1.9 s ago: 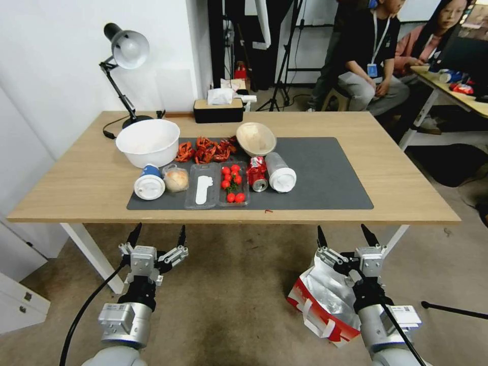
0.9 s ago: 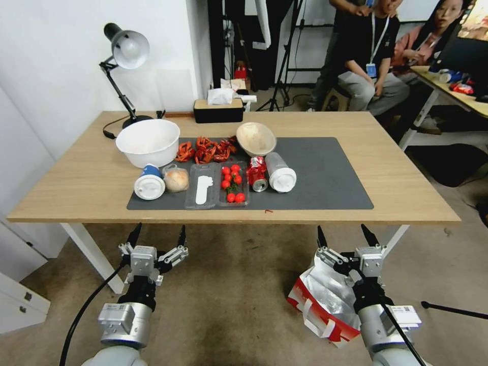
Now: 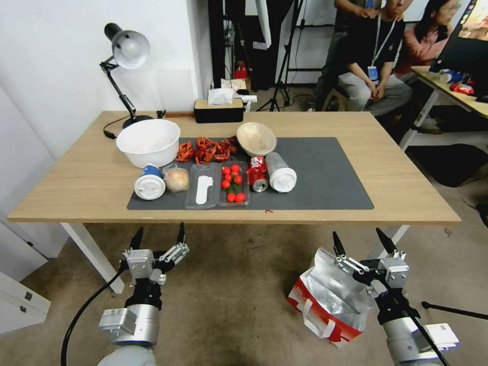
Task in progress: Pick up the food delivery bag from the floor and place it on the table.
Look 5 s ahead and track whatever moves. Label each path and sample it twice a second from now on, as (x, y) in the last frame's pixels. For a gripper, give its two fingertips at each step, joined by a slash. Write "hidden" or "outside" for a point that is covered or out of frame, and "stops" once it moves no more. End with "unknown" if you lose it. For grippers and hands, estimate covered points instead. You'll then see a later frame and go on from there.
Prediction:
red and white delivery bag: (329, 299) (329, 299) (329, 299) (332, 297) (333, 294) (335, 293) (336, 291) (338, 289) (339, 287) (341, 286) (343, 283)

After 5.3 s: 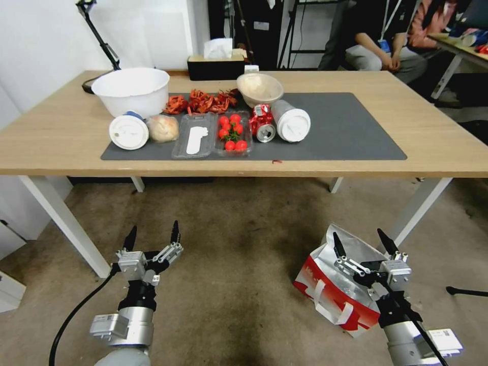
red and white delivery bag: (345, 282) (348, 280) (350, 278) (353, 275) (355, 273) (358, 270) (360, 267) (363, 265) (365, 262) stops
robot's right gripper: (378, 230)/(335, 234) (378, 230)/(335, 234) (378, 230)/(336, 234) (378, 231)/(335, 234) (378, 232)/(335, 235) (379, 231)/(337, 234) (379, 230)/(337, 234) (379, 231)/(336, 235) (378, 231)/(336, 235) (378, 232)/(336, 236) (384, 206)/(347, 219)

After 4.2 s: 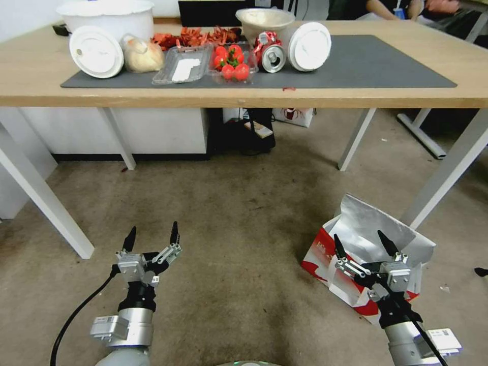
red and white delivery bag: (366, 261) (366, 261) (365, 262) (365, 262) (365, 262) (365, 262) (366, 262) (367, 262) (368, 262) (370, 261) (369, 276)
robot's right gripper: (378, 232)/(336, 236) (379, 224)/(337, 231) (386, 192)/(355, 210) (409, 209)/(388, 228) (393, 205)/(375, 223) (383, 211)/(367, 228) (380, 215)/(365, 231) (376, 220)/(370, 226) (375, 222)/(375, 223) (375, 216)/(375, 217) (370, 219)/(370, 219)

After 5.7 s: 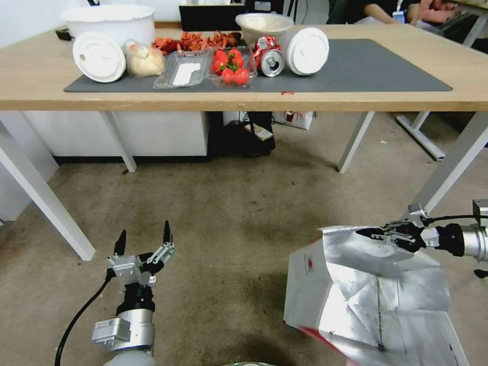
red and white delivery bag: (371, 302) (368, 305) (366, 307) (366, 311) (364, 312) (364, 312) (364, 312) (362, 312) (359, 313) (357, 315) (354, 317)
robot's right gripper: (359, 232)/(359, 232) (356, 235)/(356, 235) (354, 239)/(354, 239) (352, 243)/(352, 243) (351, 244)/(351, 244) (351, 244)/(351, 244) (351, 244)/(351, 245) (349, 244)/(349, 244) (347, 243)/(347, 243) (344, 245)/(344, 245) (342, 248)/(342, 248)

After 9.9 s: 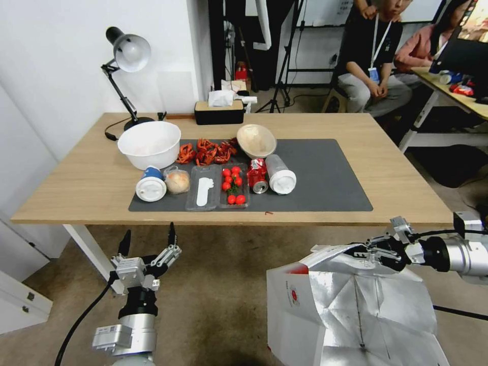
red and white delivery bag: (353, 318) (352, 318) (351, 305) (337, 242) (335, 190) (347, 154) (360, 118) (374, 108) (378, 120) (379, 128) (373, 134)
robot's left gripper: (132, 230)/(173, 223) (129, 229)/(170, 222) (127, 227)/(170, 220) (125, 226)/(168, 218) (123, 226)/(167, 219) (122, 228)/(166, 220) (122, 230)/(166, 222) (123, 232)/(167, 225) stops
robot's right gripper: (340, 250)/(340, 250) (338, 250)/(338, 250) (342, 228)/(342, 229) (348, 177)/(349, 177) (372, 93)/(372, 93) (401, 55)/(401, 55) (433, 39)/(433, 39) (458, 37)/(458, 37) (451, 55)/(451, 55) (442, 85)/(442, 85) (431, 107)/(431, 107)

